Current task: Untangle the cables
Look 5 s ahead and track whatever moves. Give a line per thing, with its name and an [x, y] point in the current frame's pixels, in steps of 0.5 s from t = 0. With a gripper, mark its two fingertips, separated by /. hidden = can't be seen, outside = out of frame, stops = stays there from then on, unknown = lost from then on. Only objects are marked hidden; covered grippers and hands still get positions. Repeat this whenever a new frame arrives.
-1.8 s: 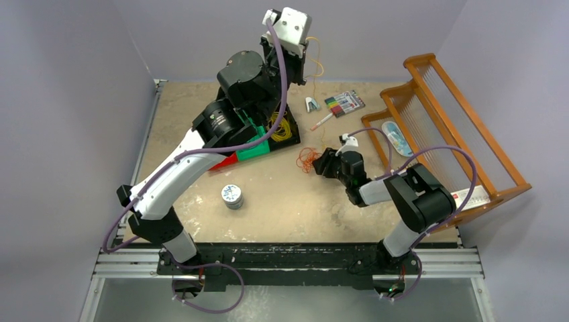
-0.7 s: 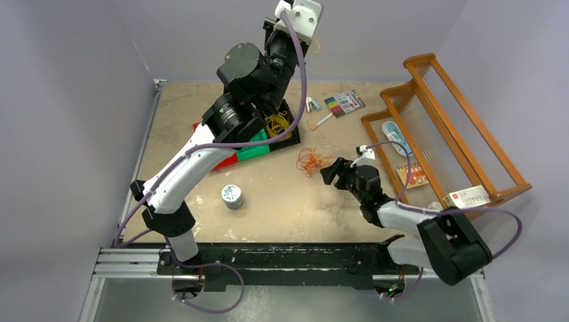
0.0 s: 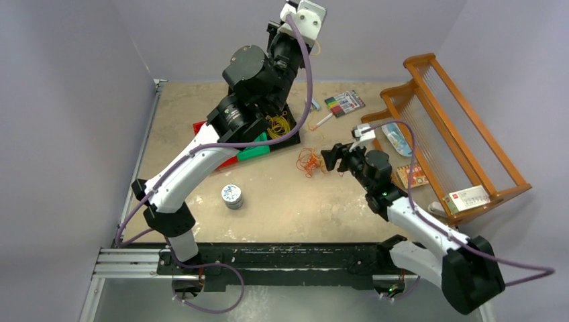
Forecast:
yellow cable: [308, 71] [308, 72] [306, 74] [299, 77] [314, 83] [325, 87] [330, 90] [334, 101] [336, 119] [341, 131] [345, 137]
robot's left gripper: [302, 15]/[303, 15] [303, 19]/[304, 19] [297, 20]/[299, 21] [271, 26]/[273, 26] [272, 43]/[273, 43] [275, 57]/[276, 57] [290, 77]/[291, 78] [307, 82]/[308, 82] [332, 105]/[333, 105] [311, 117]/[323, 121] [308, 125]/[319, 131]
robot's right gripper: [322, 151]/[338, 146] [312, 157]/[326, 150] [320, 151]/[321, 151] [333, 124]/[333, 124] [343, 102]/[343, 102] [346, 87]/[346, 87] [345, 83]/[345, 83] [337, 98]/[337, 98] [340, 114]/[340, 114] [351, 118]/[351, 118] [354, 117]/[354, 117]

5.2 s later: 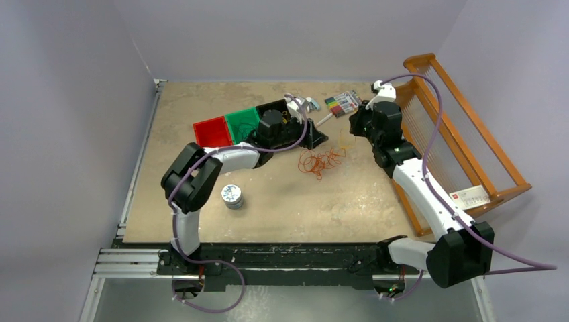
yellow cable: [347, 138] [348, 139] [346, 137] [349, 127] [359, 120] [371, 109] [407, 100] [384, 100] [374, 100] [365, 100] [366, 101]
robot's left gripper: [318, 130]/[328, 137] [328, 144]/[337, 153] [337, 150]/[339, 152] [336, 154]/[337, 155] [335, 156]/[335, 156] [325, 165]/[325, 166] [319, 167]/[322, 169] [316, 142]/[324, 148] [312, 134]/[323, 141] [323, 133]/[332, 142] [333, 133]/[342, 143]
robot's right gripper: [351, 117]/[351, 117] [348, 116]/[348, 116] [347, 115]/[347, 115] [354, 107]/[354, 107] [370, 97]/[370, 97] [382, 82]/[382, 82] [409, 59]/[409, 59] [400, 67]/[400, 67] [386, 66]/[386, 66] [379, 68]/[379, 68] [373, 68]/[373, 68]

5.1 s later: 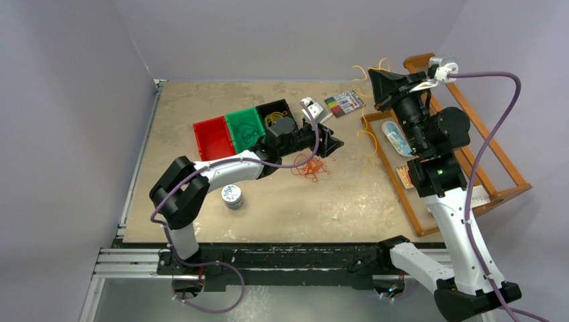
yellow cable: [367, 101] [362, 93] [358, 89] [355, 86] [351, 84] [349, 83] [331, 84] [301, 97] [290, 107] [286, 109] [282, 110]
robot's left gripper: [334, 133]/[343, 143] [340, 138]/[349, 149] [341, 137]/[350, 149] [344, 138]/[352, 149] [351, 140]/[354, 145] [353, 144]/[353, 145] [310, 110]/[310, 111] [288, 100]/[288, 100] [284, 102]/[285, 103] [275, 115]/[280, 116] [262, 109]/[274, 109]
robot's right gripper: [372, 67]/[372, 67] [372, 67]/[372, 67] [369, 63]/[369, 63] [366, 63]/[366, 63] [362, 63]/[362, 63] [361, 64]/[361, 64] [355, 71]/[355, 71] [324, 86]/[324, 86] [307, 85]/[307, 85] [301, 76]/[301, 76] [290, 74]/[290, 74]

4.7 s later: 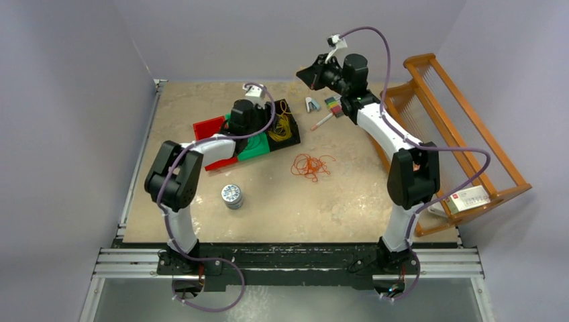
yellow cable: [284, 109] [279, 110] [275, 112] [274, 113] [275, 114] [279, 112] [277, 113] [274, 115] [274, 119] [276, 123] [276, 125]
robot's left gripper: [269, 116]/[279, 117] [250, 112]/[262, 110] [226, 117]/[240, 115] [218, 122]/[233, 120] [216, 123]/[231, 121] stops
robot's right gripper: [297, 74]/[297, 74] [283, 76]/[283, 76] [274, 90]/[274, 90] [284, 98]/[284, 98] [298, 93]/[298, 93] [303, 89]/[303, 89] [289, 99]/[289, 99] [275, 108]/[275, 108] [272, 114]/[272, 114] [277, 121]/[277, 121] [275, 125]/[275, 125]

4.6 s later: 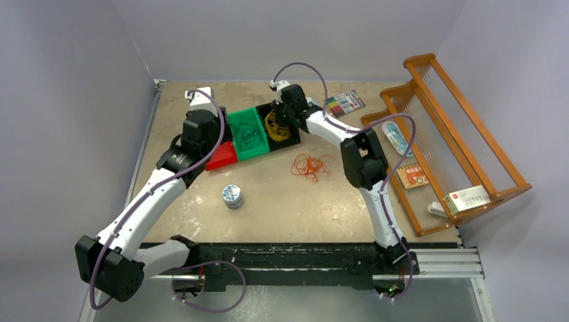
robot's left gripper: [212, 126]/[228, 124] [212, 126]/[228, 124] [212, 126]/[228, 124] [212, 126]/[228, 124] [213, 126]/[228, 124] [214, 126]/[229, 125] [223, 128]/[238, 127] [273, 145]/[287, 148] [302, 154]/[313, 158] [307, 155]/[314, 158] [309, 155]/[315, 159]
robot's right gripper: [277, 121]/[277, 121] [274, 128]/[274, 128] [271, 132]/[272, 132] [271, 122]/[276, 120] [271, 122]/[282, 117] [274, 119]/[284, 115] [293, 130]/[303, 127] [336, 145]/[346, 147] [334, 145]/[343, 146] stops

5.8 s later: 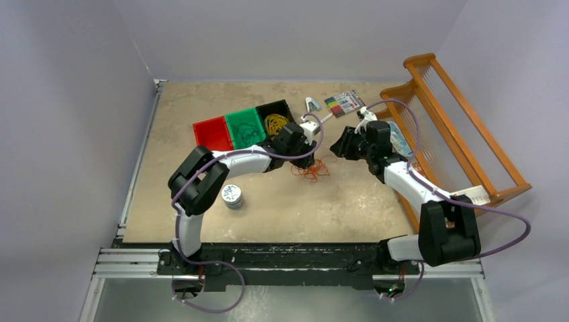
robot's left gripper: [310, 160]/[314, 163] [313, 149]/[314, 150] [308, 150]/[312, 152] [303, 153]/[308, 155] [305, 158]/[311, 161] [305, 158]/[312, 161] [297, 162]/[305, 165] [296, 168]/[304, 172] [297, 167]/[304, 172] [300, 169]/[301, 169] [300, 138]/[300, 139]

